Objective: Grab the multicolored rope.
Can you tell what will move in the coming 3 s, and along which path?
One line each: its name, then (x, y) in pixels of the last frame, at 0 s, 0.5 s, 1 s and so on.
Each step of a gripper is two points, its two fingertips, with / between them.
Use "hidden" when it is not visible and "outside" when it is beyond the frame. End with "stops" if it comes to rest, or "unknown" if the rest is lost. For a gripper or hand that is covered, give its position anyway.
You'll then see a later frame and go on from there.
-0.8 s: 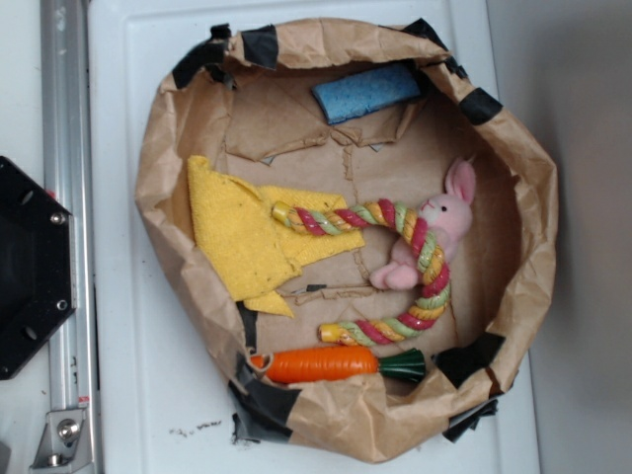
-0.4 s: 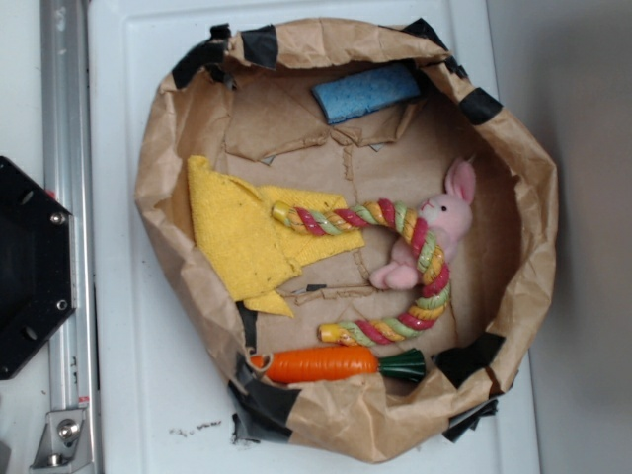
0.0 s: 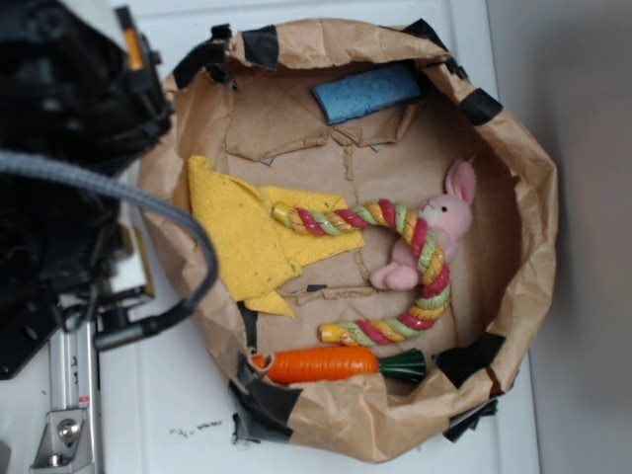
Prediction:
gripper: (74, 188)/(138, 168) (163, 189)/(228, 169) (253, 191)/(317, 169) (321, 198)/(386, 175) (348, 227)/(409, 198) (374, 222)/(408, 199) (389, 219)/(408, 200)

